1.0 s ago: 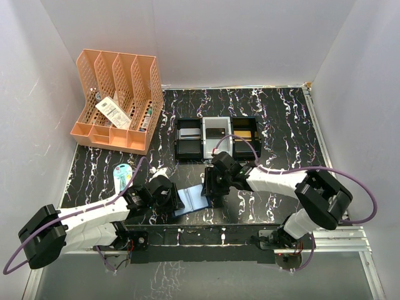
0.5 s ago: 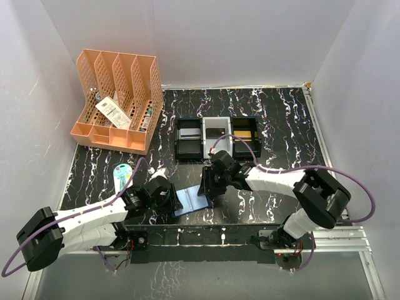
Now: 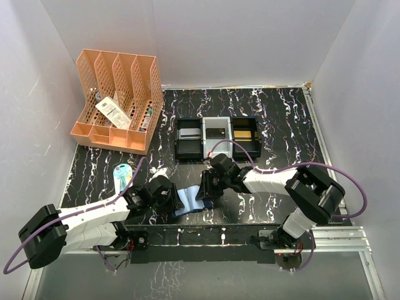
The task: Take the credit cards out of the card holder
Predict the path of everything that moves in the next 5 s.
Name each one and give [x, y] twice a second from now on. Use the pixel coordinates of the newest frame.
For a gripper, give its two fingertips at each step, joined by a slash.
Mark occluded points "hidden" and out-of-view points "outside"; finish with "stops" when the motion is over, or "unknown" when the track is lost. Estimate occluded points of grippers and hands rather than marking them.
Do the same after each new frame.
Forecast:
robot's left gripper: [178, 207]/[183, 206] [173, 207]/[183, 205] [174, 207]/[182, 205] [171, 204]/[183, 201] [176, 204]/[186, 201] [178, 204]/[185, 202] [179, 203]/[186, 201] [185, 201]/[190, 200] [189, 198]/[190, 198] [171, 194]/[186, 193] [154, 180]/[177, 177]
robot's right gripper: [196, 199]/[200, 199] [199, 199]/[200, 199] [199, 199]/[200, 200] [200, 199]/[201, 199] [200, 199]/[201, 199] [200, 196]/[204, 197] [203, 192]/[209, 192] [204, 193]/[208, 193] [206, 197]/[210, 198] [206, 183]/[219, 185] [210, 166]/[230, 165]

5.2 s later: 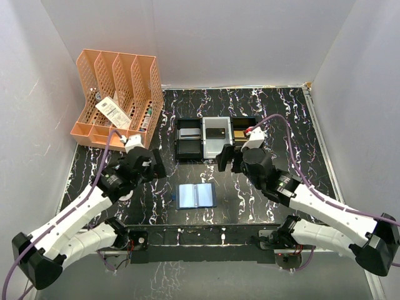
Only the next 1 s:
robot's left gripper: [142, 173]/[165, 168] [118, 158]/[143, 152] [93, 140]/[118, 128]
robot's right gripper: [217, 156]/[239, 154] [252, 128]/[278, 128] [265, 97]/[294, 98]

